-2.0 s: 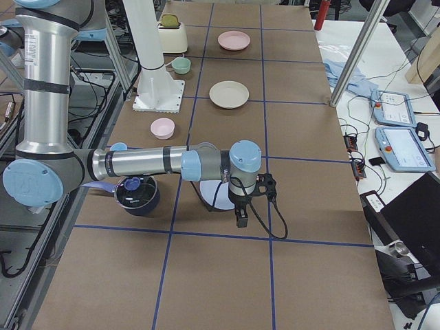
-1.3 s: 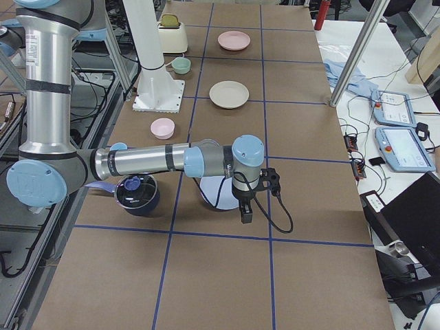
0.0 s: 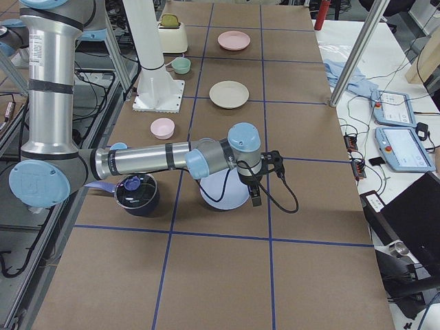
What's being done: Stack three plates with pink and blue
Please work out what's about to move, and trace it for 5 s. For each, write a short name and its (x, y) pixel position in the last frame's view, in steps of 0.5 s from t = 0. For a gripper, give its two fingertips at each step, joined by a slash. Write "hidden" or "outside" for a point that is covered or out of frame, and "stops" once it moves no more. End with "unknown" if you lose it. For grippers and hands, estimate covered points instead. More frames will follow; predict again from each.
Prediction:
pink plate: (234, 41) (234, 41) (234, 41) (234, 41) (235, 41) (236, 41) (234, 61) (232, 82) (230, 88) (229, 93) (229, 93)
robot's left gripper: (252, 8)/(246, 12) (245, 26)/(241, 30) (241, 37)/(237, 41) (239, 40)/(238, 43) (237, 42)/(237, 42) (242, 37)/(242, 38) (243, 49)/(243, 49) (237, 74)/(237, 75) (233, 79)/(232, 80) (234, 75)/(233, 78) (249, 54)/(244, 58)
robot's right gripper: (251, 181)/(256, 203) (250, 182)/(255, 203) (248, 183)/(253, 204) (248, 183)/(253, 204) (248, 183)/(253, 204) (247, 183)/(252, 204) (247, 183)/(252, 205) (247, 183)/(252, 204) (247, 183)/(252, 204) (247, 182)/(253, 204) (245, 182)/(247, 204)

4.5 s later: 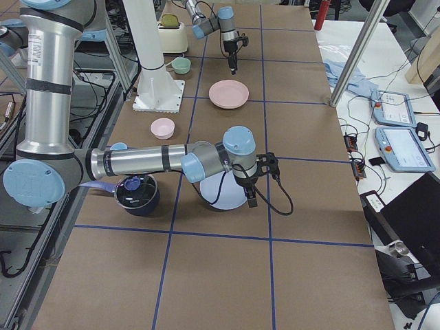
blue plate: (225, 187) (225, 187) (225, 187) (225, 187) (226, 187) (231, 178) (235, 170) (240, 157) (244, 125) (248, 93) (242, 91)
robot's left gripper: (235, 74)/(233, 78) (250, 52)/(245, 57) (265, 26)/(257, 32) (265, 18)/(256, 24) stops
robot's right gripper: (247, 183)/(253, 204) (244, 182)/(246, 203) (230, 184)/(229, 204) (224, 196)/(223, 215) (222, 204)/(222, 213) (223, 205)/(223, 212) (227, 202)/(227, 203) (242, 175)/(242, 176) (251, 131)/(251, 132) (242, 106)/(242, 106) (229, 101)/(229, 101)

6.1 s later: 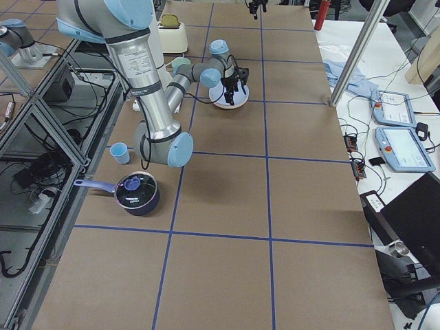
robot's left gripper: (264, 18)/(256, 24) (261, 18)/(253, 24) (261, 11)/(254, 17) outside/(252, 3) outside/(248, 1) stops
robot's right gripper: (236, 93)/(232, 105) (258, 101)/(257, 114) (270, 136)/(275, 152) (252, 186)/(259, 206) (229, 209)/(231, 232) stops

